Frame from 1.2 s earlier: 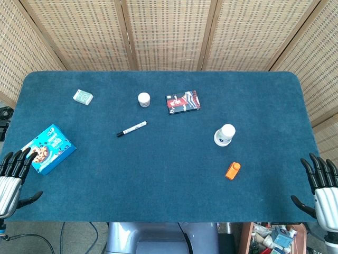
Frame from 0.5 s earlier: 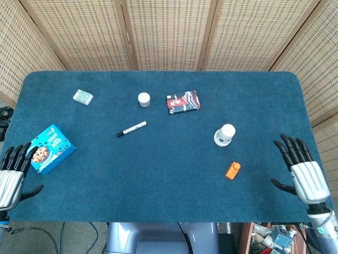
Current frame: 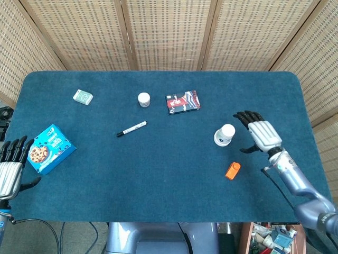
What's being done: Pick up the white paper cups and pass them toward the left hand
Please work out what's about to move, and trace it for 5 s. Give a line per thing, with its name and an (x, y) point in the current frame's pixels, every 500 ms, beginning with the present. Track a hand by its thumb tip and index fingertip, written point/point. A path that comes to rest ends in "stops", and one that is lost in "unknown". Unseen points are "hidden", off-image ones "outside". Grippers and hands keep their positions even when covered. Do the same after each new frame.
white paper cup with blue flower: (225, 134) (225, 134) (225, 134) (223, 134) (213, 132) (189, 132) (171, 133) (166, 135) (167, 136) (169, 136) (171, 135)
white paper cup with green print: (224, 136) (224, 136) (224, 136) (221, 135) (211, 133) (186, 133) (168, 135) (164, 136) (165, 137) (166, 137) (168, 136)
left robot hand: (40, 178)/(33, 140) (41, 176)/(35, 138) (41, 175)/(34, 138) (41, 174)/(35, 137) (55, 164)/(52, 127) (92, 144)/(97, 109) (119, 140)/(127, 113) (136, 142)/(142, 122) (149, 139)/(151, 126) (152, 137)/(154, 127) (154, 136)/(156, 128)
right robot hand: (240, 150)/(233, 115) (232, 144)/(225, 117) (228, 142)/(223, 120) (223, 139)/(221, 123) (214, 137)/(213, 121) (192, 136)/(192, 119) (174, 136)/(175, 120) (170, 137)/(172, 121) (171, 138)/(173, 122) (174, 138)/(174, 122) (175, 137)/(176, 122)

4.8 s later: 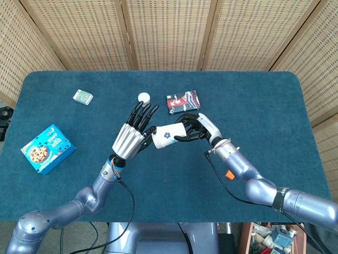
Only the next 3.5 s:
white paper cup with blue flower: (170, 135) (171, 135) (187, 124) (205, 125) (222, 128) (223, 132) stops
white paper cup with green print: (167, 136) (169, 136) (144, 135) (123, 137) (111, 150) (108, 153) (105, 162) (105, 162)
left robot hand: (153, 137)/(155, 128) (155, 136)/(157, 128) (131, 136)/(133, 127) (113, 137)/(118, 128) (106, 146)/(114, 137) (105, 150)/(124, 131) (88, 149)/(102, 115) (49, 165)/(39, 125)
right robot hand: (175, 138)/(175, 122) (176, 137)/(178, 121) (190, 127)/(192, 111) (207, 129)/(209, 114) (222, 134)/(222, 118) (232, 143)/(225, 108) (252, 151)/(250, 114) (280, 177)/(287, 141)

